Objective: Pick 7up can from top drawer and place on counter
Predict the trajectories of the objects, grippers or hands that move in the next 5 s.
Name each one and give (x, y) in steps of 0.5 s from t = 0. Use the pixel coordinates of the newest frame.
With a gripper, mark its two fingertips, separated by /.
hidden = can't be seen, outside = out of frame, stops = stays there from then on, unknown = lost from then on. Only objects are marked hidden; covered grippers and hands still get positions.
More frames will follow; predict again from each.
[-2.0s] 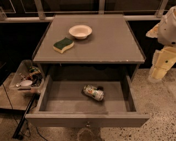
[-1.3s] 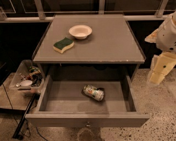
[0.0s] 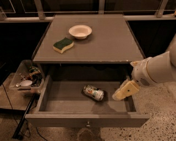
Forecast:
robot gripper with yellow fingers: (114, 98)/(131, 64) (114, 96)/(132, 61) (109, 97)/(127, 62) (101, 102)/(119, 68) (95, 104)/(114, 72) (91, 103)/(111, 73) (89, 104)/(108, 75) (88, 104)/(105, 77) (85, 103)/(101, 78) (86, 101)/(99, 81) (87, 99)/(98, 83)

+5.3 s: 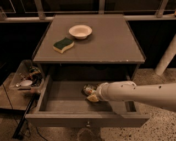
7up can: (93, 92) (92, 92) (93, 89) (96, 82) (101, 68) (105, 54) (105, 47) (102, 45) (98, 44) (99, 42) (100, 42)
robot gripper with yellow fingers: (87, 98)/(97, 85) (87, 97)/(96, 85) (89, 94)/(97, 83) (93, 88)/(100, 76) (97, 74)/(104, 61) (102, 60)/(109, 46) (101, 53)/(108, 40) (98, 51)/(105, 38) (95, 48)/(101, 36) (95, 47)/(102, 35) (96, 47)/(102, 35)

